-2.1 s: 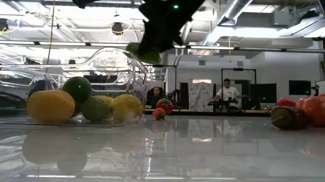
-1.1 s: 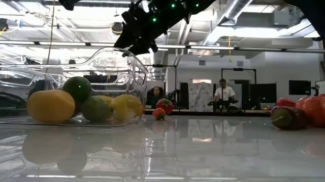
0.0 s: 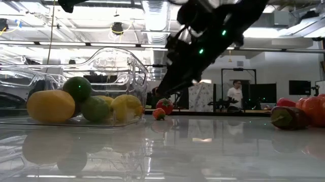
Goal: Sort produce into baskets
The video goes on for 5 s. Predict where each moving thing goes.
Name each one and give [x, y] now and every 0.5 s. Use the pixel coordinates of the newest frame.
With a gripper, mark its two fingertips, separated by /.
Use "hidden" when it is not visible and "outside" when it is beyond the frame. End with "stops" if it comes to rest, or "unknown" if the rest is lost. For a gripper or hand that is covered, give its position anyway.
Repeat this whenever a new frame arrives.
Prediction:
small red strawberry: [159, 114] [159, 114] [158, 97] [155, 54] [120, 27] [85, 112] [87, 114] stops
dark red chili pepper: [290, 118] [290, 118] [290, 118] [290, 118] [290, 118] [290, 118] [290, 118] [290, 118] [290, 118] [240, 93] [157, 51]
small orange pumpkin: [314, 111] [314, 111] [314, 111] [314, 111] [314, 111] [314, 111] [314, 111] [317, 111] [321, 111] stops
robot's left gripper: outside outside outside [95, 0]/outside [94, 1]/outside [94, 2]/outside [94, 3]/outside [94, 3]/outside [93, 5]/outside stops
robot's right gripper: [157, 93]/[166, 95] [154, 114]/[162, 112] [157, 113]/[161, 112] [153, 49]/[157, 54] [119, 20]/[123, 29] [119, 39]/[126, 48] [263, 63]/[247, 70] [296, 103]/[268, 96] [297, 124]/[275, 115] [230, 87]/[226, 87] [121, 6]/[126, 9]

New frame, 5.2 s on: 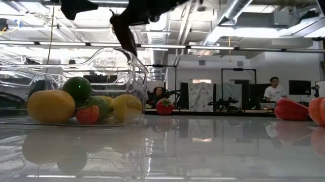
red tomato: [165, 107] [165, 107] [165, 107] [165, 107] [166, 107] [170, 107] [171, 100] [161, 76] [130, 47] [119, 58] [112, 85]
robot's left gripper: [98, 8]/outside [99, 8]/outside [98, 10]/outside [99, 11]/[98, 3] [99, 13]/[97, 6] [98, 16]/[97, 8] [98, 16]/[96, 8] [93, 9]/outside outside stops
robot's right gripper: [115, 22]/[121, 24] [139, 47]/[148, 47] [159, 79]/[166, 77] [159, 93]/[167, 91] [157, 99]/[166, 99] [161, 102]/[167, 103] [166, 103]/[170, 104] [155, 65]/[159, 69] [122, 33]/[126, 40] [114, 13]/[117, 28] [145, 31]/[151, 48]

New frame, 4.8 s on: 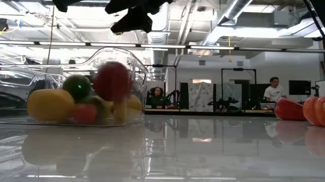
small red strawberry: [84, 114] [80, 114] [76, 115] [72, 115] stops
red tomato: [113, 82] [111, 89] [109, 96] [107, 102] stops
yellow-orange vegetable: hidden hidden hidden hidden hidden [189, 55] [171, 53] [141, 50] hidden hidden hidden
large yellow lemon: [50, 105] [48, 105] [45, 106] stops
robot's right gripper: [110, 9]/[116, 30] [233, 66]/[234, 65] outside outside outside/[313, 106] [256, 84]/[238, 77] [155, 54]/[159, 52] [129, 36]/[137, 45] [157, 49]/[165, 61] [280, 70]/[275, 67] outside

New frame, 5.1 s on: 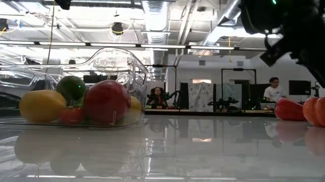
small orange pumpkin: [319, 111] [320, 111] [251, 81] [157, 40] [114, 33] hidden hidden hidden hidden hidden hidden
robot's right gripper: outside outside [281, 90]/[280, 87] [141, 7]/[149, 30] [107, 21]/[118, 34] [127, 53]/[138, 61] [206, 75]/[211, 69] [265, 97]/[268, 87] [292, 103]/[293, 91] [295, 113]/[295, 102] [276, 101]/[275, 94]

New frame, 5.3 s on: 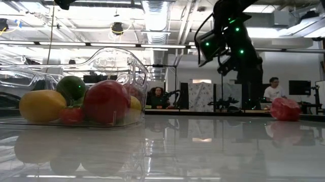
red bell pepper: [285, 110] [285, 110] [285, 110] [288, 108] [197, 69] hidden hidden hidden hidden hidden hidden
robot's left gripper: outside outside outside outside outside outside outside outside [88, 6]/outside [89, 4]/outside [89, 1]/outside
robot's right gripper: [261, 91]/[260, 87] [268, 100]/[273, 90] [277, 114]/[289, 104] [280, 115]/[288, 108] [186, 66]/[195, 74] [123, 51]/[134, 58] [161, 59]/[170, 66] [281, 54]/[279, 55] outside outside outside

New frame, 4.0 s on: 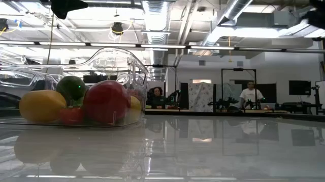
red bell pepper: hidden hidden hidden hidden hidden hidden hidden [301, 110] [280, 109] [260, 108] [245, 102]
white garlic bulb: hidden hidden hidden hidden [323, 115] [320, 114] [318, 114] hidden hidden [306, 115] [306, 115]
robot's right gripper: outside outside outside outside outside outside outside [314, 127]/[318, 109] [279, 115]/[286, 102] [256, 93]/[266, 84] [255, 112]/[267, 103]

